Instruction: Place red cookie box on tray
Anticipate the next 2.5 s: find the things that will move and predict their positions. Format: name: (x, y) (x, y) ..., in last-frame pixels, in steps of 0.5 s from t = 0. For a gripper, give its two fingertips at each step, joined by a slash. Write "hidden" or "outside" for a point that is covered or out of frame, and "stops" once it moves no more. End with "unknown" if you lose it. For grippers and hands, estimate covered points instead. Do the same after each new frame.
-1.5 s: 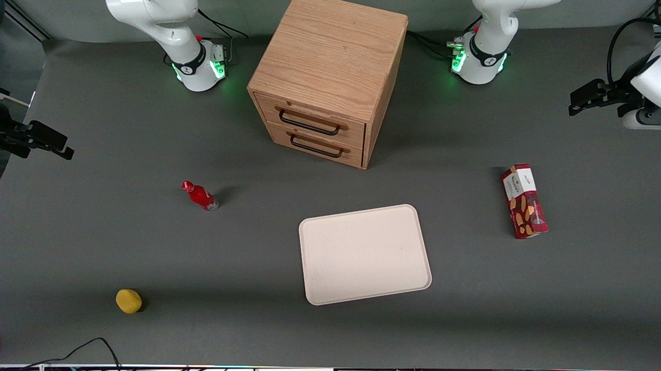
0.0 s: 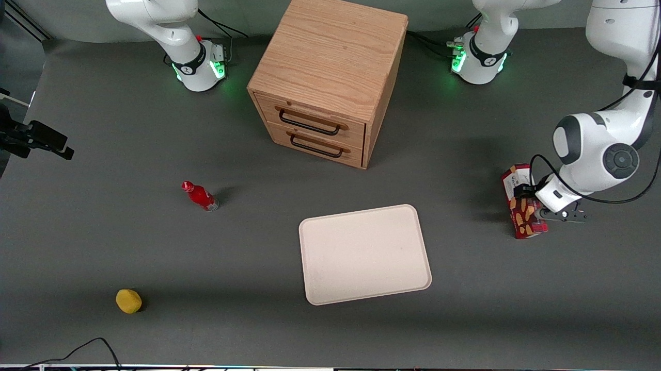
red cookie box: (525, 201) (512, 196) (500, 192) (480, 195) (422, 242) (415, 244)
right gripper: (513, 205)/(537, 201) (501, 200)/(526, 195) (488, 196)/(515, 189) (468, 199)/(496, 192) (411, 245)/(434, 240) (405, 246)/(427, 242)

